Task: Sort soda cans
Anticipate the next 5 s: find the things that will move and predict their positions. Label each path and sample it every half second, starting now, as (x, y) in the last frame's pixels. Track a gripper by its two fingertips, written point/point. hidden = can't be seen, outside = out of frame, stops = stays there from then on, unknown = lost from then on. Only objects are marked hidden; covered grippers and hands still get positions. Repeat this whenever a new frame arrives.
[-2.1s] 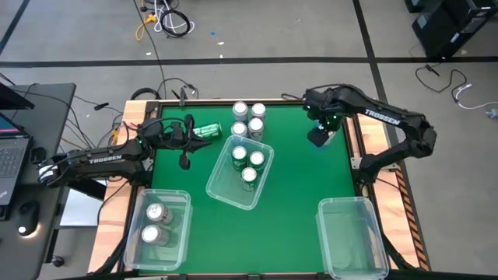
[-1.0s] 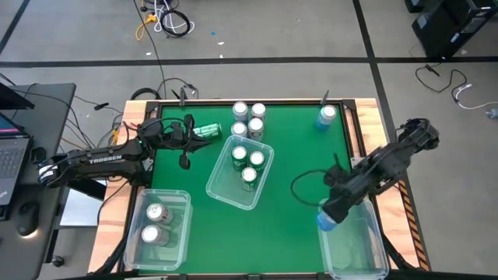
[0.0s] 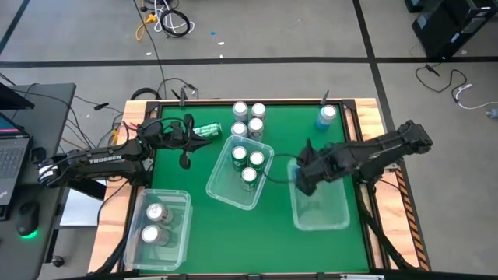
blue and silver can: (302, 175) (301, 156) (306, 159) (310, 160) stops
clear plastic bin: (318, 192) (306, 176) (308, 174) stops
robot's right gripper: (304, 175)/(313, 163) (304, 161)/(313, 148) (309, 165)/(317, 153) (307, 166)/(318, 152) (298, 161)/(305, 150) (308, 161)/(309, 159) (298, 143)/(299, 141) (312, 115)/(315, 111) (317, 112)/(329, 103) (320, 115)/(334, 105) (318, 122)/(329, 114)

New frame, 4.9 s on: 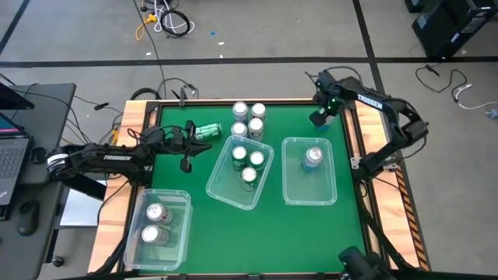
blue and silver can: (325, 117) (321, 112) (304, 125) (303, 154) (305, 173) hidden hidden hidden (319, 177) stops
robot's left gripper: (213, 146)/(213, 146) (213, 146)/(213, 146) (213, 146)/(213, 146) (213, 146)/(213, 146) (213, 146)/(213, 146) (213, 146)/(213, 146) (213, 146)/(213, 146) (213, 146)/(213, 146) (213, 146)/(213, 146) (213, 145)/(213, 146) (222, 142)/(222, 142)
robot's right gripper: (318, 122)/(330, 113) (315, 113)/(324, 104) (302, 124)/(311, 113) (299, 163)/(306, 150) (314, 182)/(317, 166) (317, 179)/(319, 164) (314, 183)/(315, 169) (314, 185)/(319, 168) (302, 181)/(309, 167) (311, 176)/(311, 176) (300, 169)/(301, 167)

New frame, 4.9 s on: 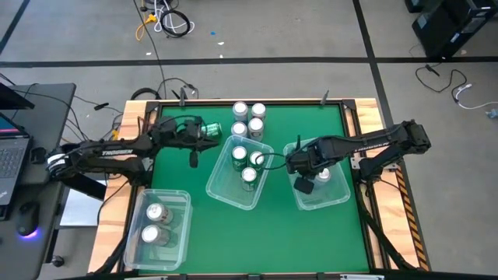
blue and silver can: (239, 133) (239, 133) (239, 133) (239, 133) (239, 133) (239, 132) (239, 125) (257, 114) (291, 124) (302, 144) (298, 155)
robot's left gripper: (221, 143)/(221, 143) (222, 132)/(222, 133) (221, 133)/(221, 134) (220, 135)/(220, 135) (216, 135)/(216, 135) stops
robot's right gripper: (304, 173)/(305, 171) (271, 138)/(273, 135) (240, 129)/(245, 119) (232, 132)/(240, 119) (234, 134)/(241, 121) (233, 135)/(240, 123) (232, 124)/(237, 114) (252, 109)/(260, 99) (286, 124)/(295, 113) (296, 151)/(306, 142) (289, 156)/(299, 148)

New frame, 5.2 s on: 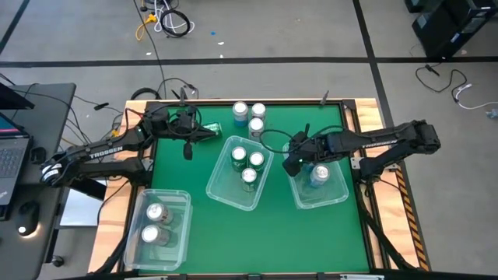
blue and silver can: (240, 114) (240, 114) (240, 114) (240, 114) (240, 114) (240, 114) (240, 114) (241, 110) (255, 111) (284, 130) (297, 160)
robot's right gripper: (289, 157)/(298, 150) (287, 159)/(297, 150) (283, 151)/(292, 140) (261, 118)/(270, 107) (240, 106)/(247, 93) (236, 112)/(242, 98) (236, 116)/(242, 103) (236, 113)/(242, 103) (251, 104)/(258, 91) (278, 133)/(287, 120) (296, 165)/(307, 154)

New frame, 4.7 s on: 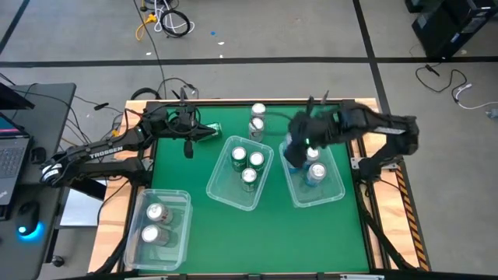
blue and silver can: (293, 145) (300, 170) (299, 177) stops
robot's left gripper: (216, 131)/(216, 131) (216, 131)/(216, 131) (216, 131)/(216, 131) (216, 131)/(216, 131) (216, 122)/(216, 123) (213, 111)/(213, 111) (232, 111)/(232, 111) (247, 112)/(247, 112) (255, 118)/(258, 124) (254, 115)/(260, 125) (253, 117)/(260, 128)
robot's right gripper: (289, 148)/(299, 135) (295, 170)/(305, 159) (292, 175)/(302, 165) (291, 176)/(301, 167) (288, 176)/(300, 163) (285, 162)/(291, 155) (280, 141)/(281, 139) (288, 127)/(288, 126) (294, 123)/(294, 123) stops

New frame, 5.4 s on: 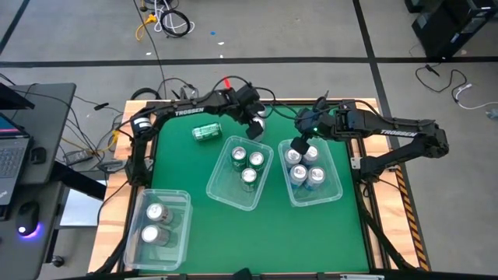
silver can: (258, 129) (258, 130) (260, 131) (261, 132) (260, 125) (258, 117) (257, 110) (235, 123) (208, 145) (181, 175) (169, 194)
robot's left gripper: (255, 119)/(261, 130) (257, 121)/(262, 131) (255, 125)/(261, 137) (261, 122)/(268, 134) (262, 121)/(268, 132) (270, 107)/(275, 119) (258, 98)/(262, 113) (234, 108)/(239, 125) (205, 132)/(211, 147) (177, 164)/(184, 179) (167, 198)/(173, 213)
robot's right gripper: (295, 125)/(295, 125) (295, 125)/(295, 125) (295, 125)/(295, 125) (295, 125)/(295, 125) (295, 125)/(295, 125) (295, 125)/(295, 125) (295, 125)/(295, 125) (287, 123)/(287, 123) (281, 123)/(281, 123) stops

